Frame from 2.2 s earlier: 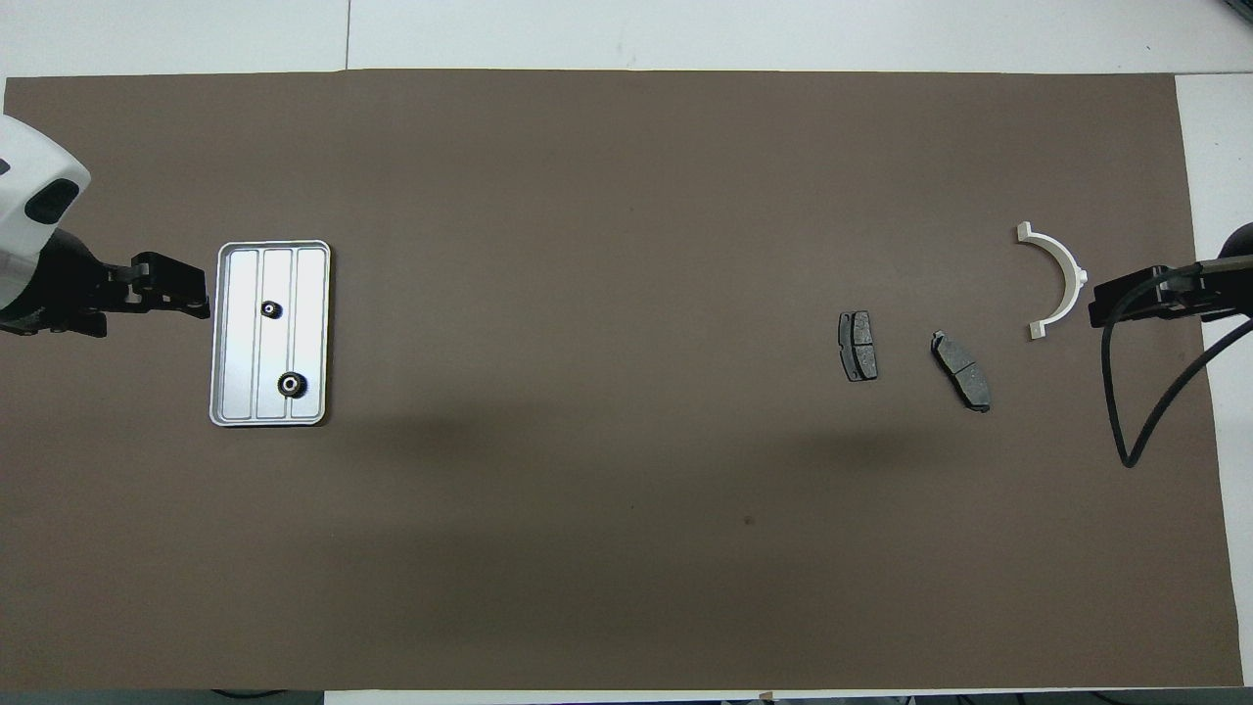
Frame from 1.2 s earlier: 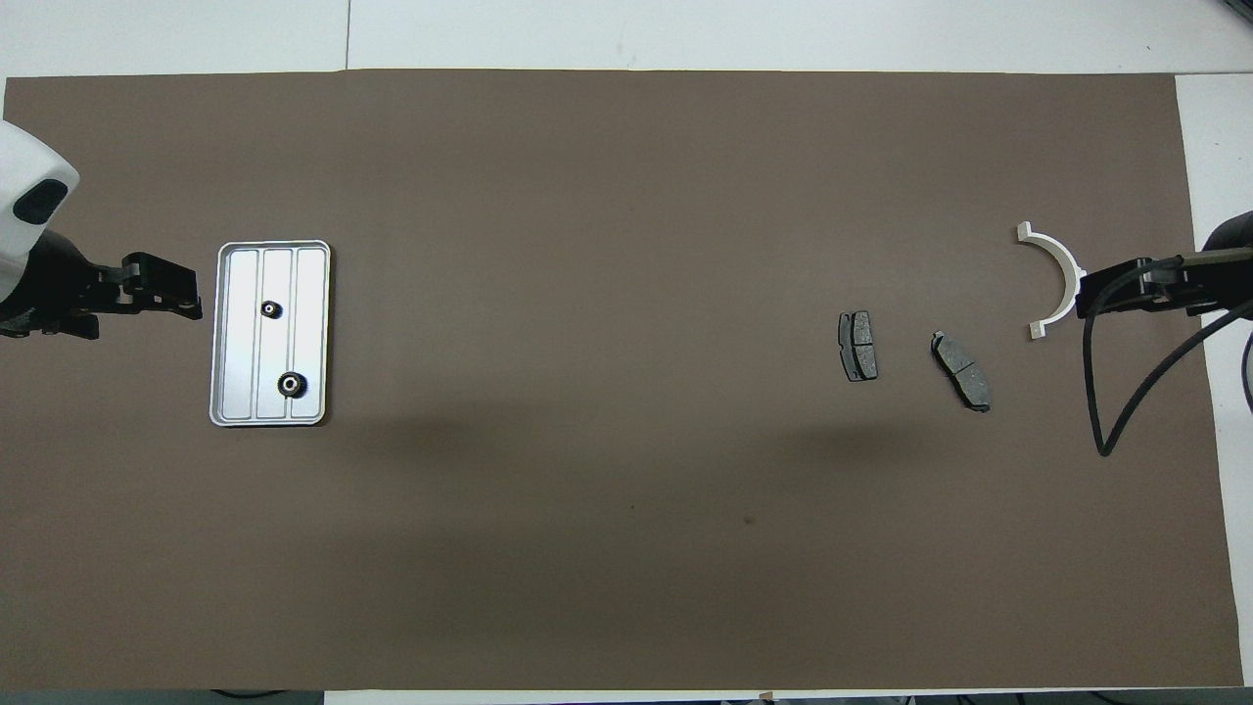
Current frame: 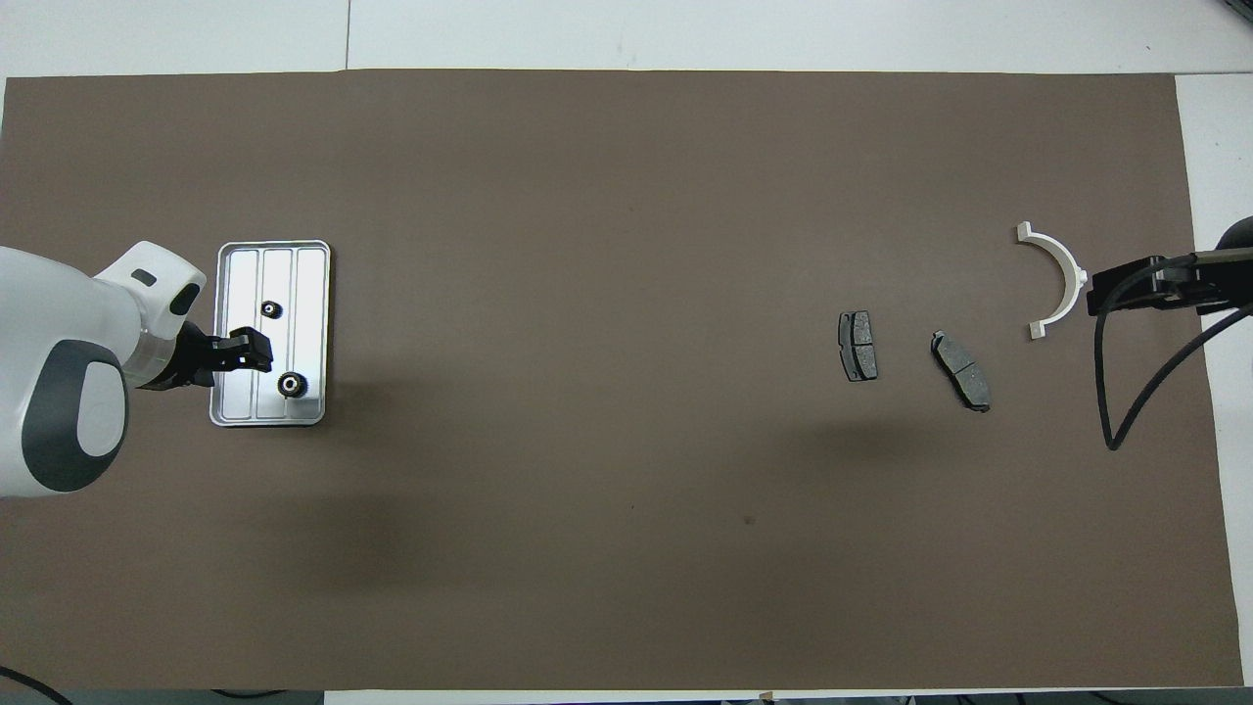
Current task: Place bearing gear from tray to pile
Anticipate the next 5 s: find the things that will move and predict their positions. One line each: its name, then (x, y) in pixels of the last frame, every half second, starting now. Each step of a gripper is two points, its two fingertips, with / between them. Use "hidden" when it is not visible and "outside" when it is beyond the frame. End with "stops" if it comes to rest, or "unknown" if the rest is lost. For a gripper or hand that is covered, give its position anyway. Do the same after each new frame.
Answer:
large black bearing gear: (292, 384) (292, 384) (292, 384) (292, 384) (292, 384) (292, 384) (344, 343) hidden hidden hidden hidden
robot's left gripper: (259, 359)/(205, 374) (302, 361)/(251, 375) (303, 364)/(252, 378) (305, 370)/(256, 384) (308, 376)/(265, 388) (299, 378)/(274, 385) (316, 328)/(290, 338) (485, 303)/(460, 317) (619, 323)/(598, 337) (638, 312)/(620, 328) (640, 317)/(622, 332)
robot's right gripper: (1200, 302)/(1096, 303) (1221, 304)/(1117, 303) (1224, 304)/(1120, 304) (1224, 304)/(1120, 304) (1222, 305)/(1119, 306) (1222, 297)/(1119, 298) (1221, 294)/(1118, 295) (1233, 293)/(1131, 293) (1222, 281)/(1123, 282) (1201, 275)/(1105, 276) (1199, 270)/(1103, 272)

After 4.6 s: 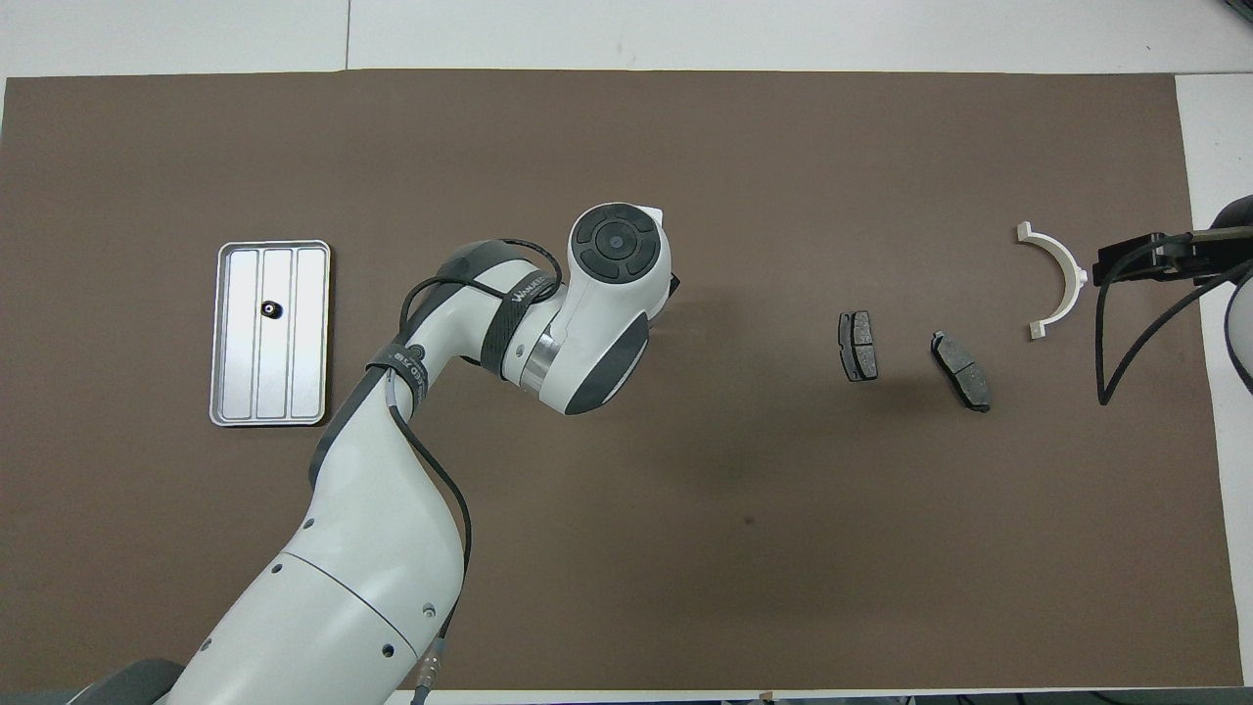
robot's left gripper: (638, 314)/(619, 330) (641, 317)/(623, 333) (646, 315)/(614, 342) (607, 274)/(554, 321) (441, 274)/(379, 305) (295, 288)/(226, 303) (269, 298)/(218, 306) (265, 298)/(222, 305) (277, 303)/(234, 309) (281, 302)/(238, 308) (280, 303)/(245, 308)
robot's right gripper: (1198, 272)/(1102, 274) (1199, 271)/(1104, 272) (1197, 270)/(1102, 272) (1183, 254)/(1089, 257) (1010, 211)/(927, 219) (851, 244)/(772, 251) (779, 277)/(701, 275) (716, 303)/(641, 306) (678, 313)/(609, 317) (672, 320)/(604, 324) (673, 326)/(606, 329)

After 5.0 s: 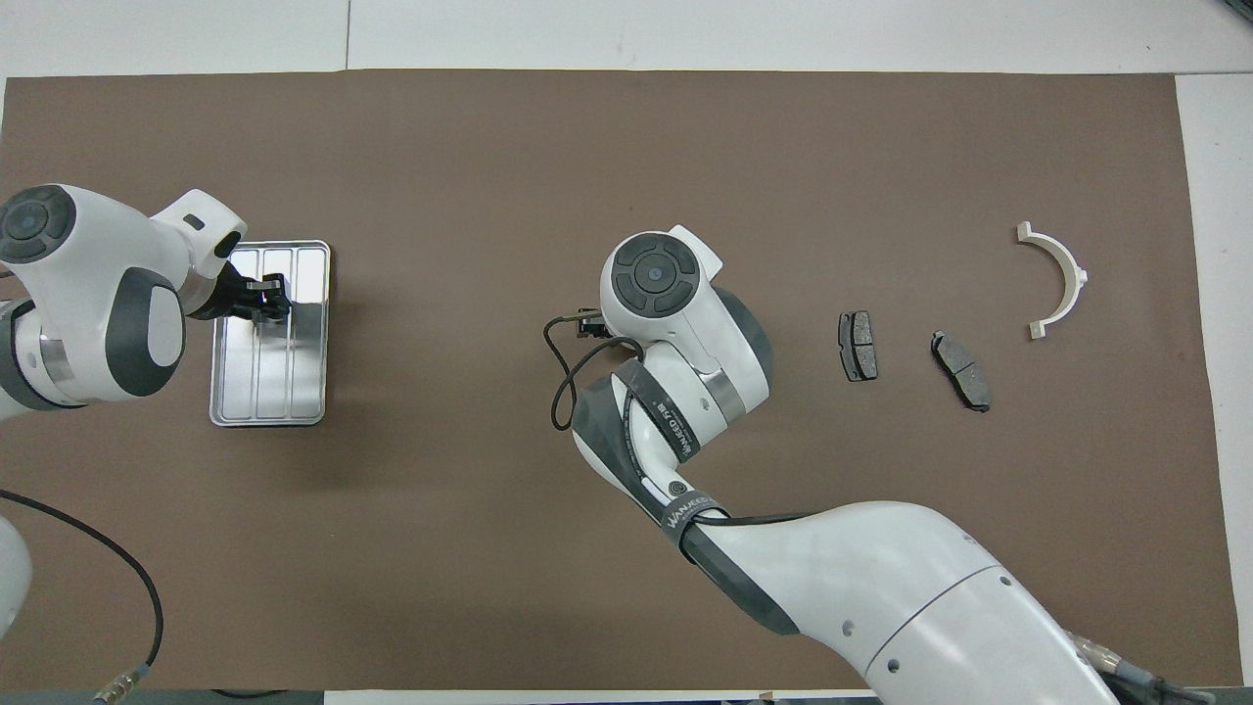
small black bearing gear: (270, 309) (271, 309) (291, 294) (399, 292) hidden hidden hidden hidden hidden hidden (654, 360)
robot's left gripper: (280, 303)/(245, 308) (272, 304)/(255, 307) (298, 289)/(280, 294) (413, 283)/(396, 291) (542, 291)/(526, 301) (638, 325)/(622, 334) (653, 345)/(638, 354) (661, 346)/(646, 355) (660, 352)/(645, 361) (666, 347)/(636, 365) (616, 289)/(558, 331)
robot's right gripper: (673, 326)/(606, 329) (675, 334)/(609, 335) (649, 335)/(624, 334) (666, 305)/(640, 303) (825, 222)/(797, 225) (961, 197)/(934, 205) (974, 222)/(948, 230) (961, 245)/(936, 252) (982, 254)/(957, 262) (990, 266)/(966, 274) (984, 270)/(961, 278)

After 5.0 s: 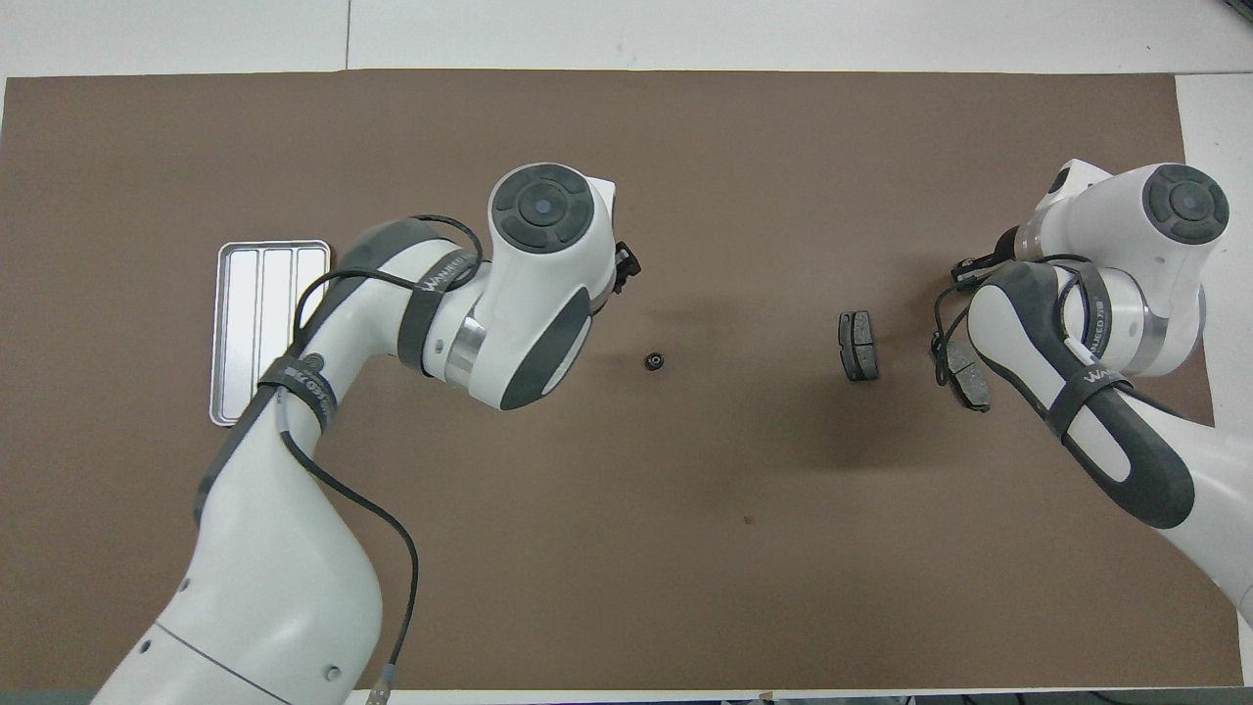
robot's left gripper: (614, 288)/(556, 330) (409, 249)/(334, 294) (227, 289)/(135, 329) (183, 339)/(90, 375) (190, 319)/(99, 354) (197, 317)/(109, 351) (193, 320)/(104, 354) (194, 323)/(104, 357) (173, 320)/(77, 351) (161, 318)/(62, 349) (163, 324)/(61, 343)
robot's right gripper: (984, 270)/(961, 278) (986, 257)/(922, 272) (860, 254)/(786, 257) (700, 316)/(623, 316) (667, 338)/(598, 340) (686, 342)/(618, 344) (692, 352)/(625, 354) (687, 358)/(626, 360) (672, 360)/(645, 360) (716, 305)/(698, 305) (896, 238)/(878, 242)

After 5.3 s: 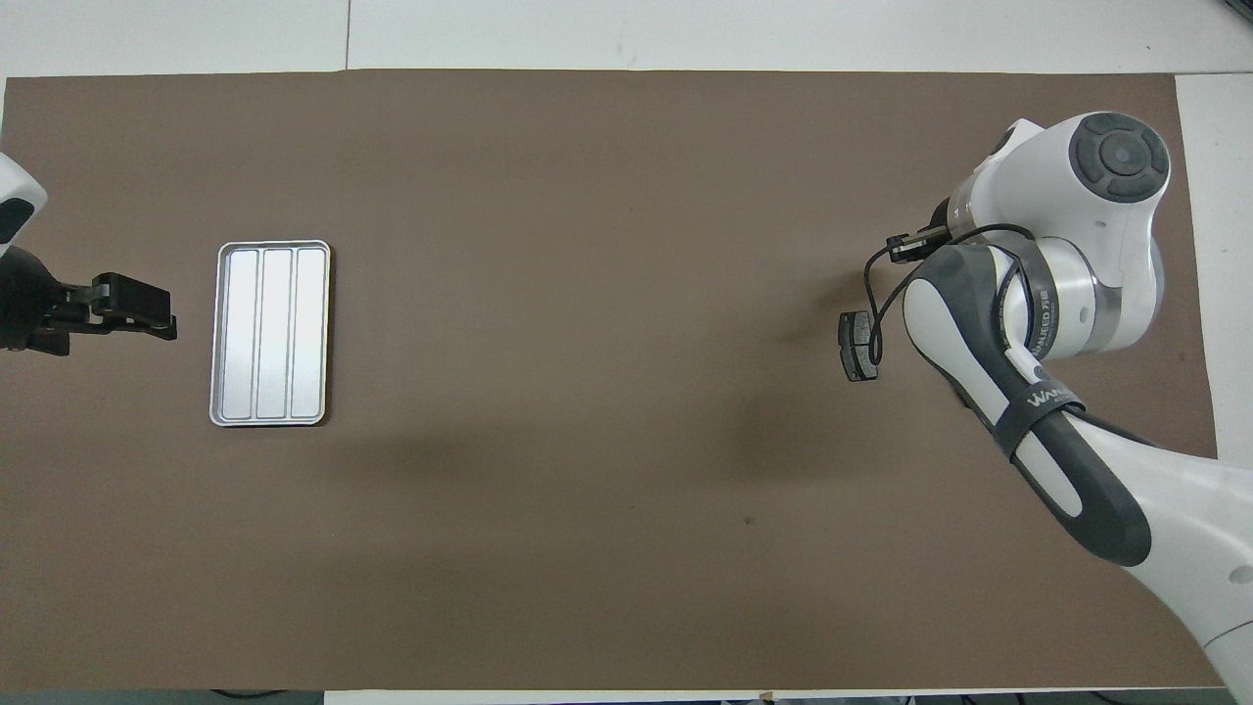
robot's right gripper: (925, 250)/(907, 254) (935, 268)/(918, 272) (933, 274)/(917, 278) (921, 281)/(905, 285) (924, 281)/(900, 287) (955, 252)/(887, 266) (1044, 224)/(959, 239) (1154, 254)/(1050, 270) (1206, 278)/(1095, 292) (1199, 295)/(1091, 307) (1202, 330)/(1094, 341)

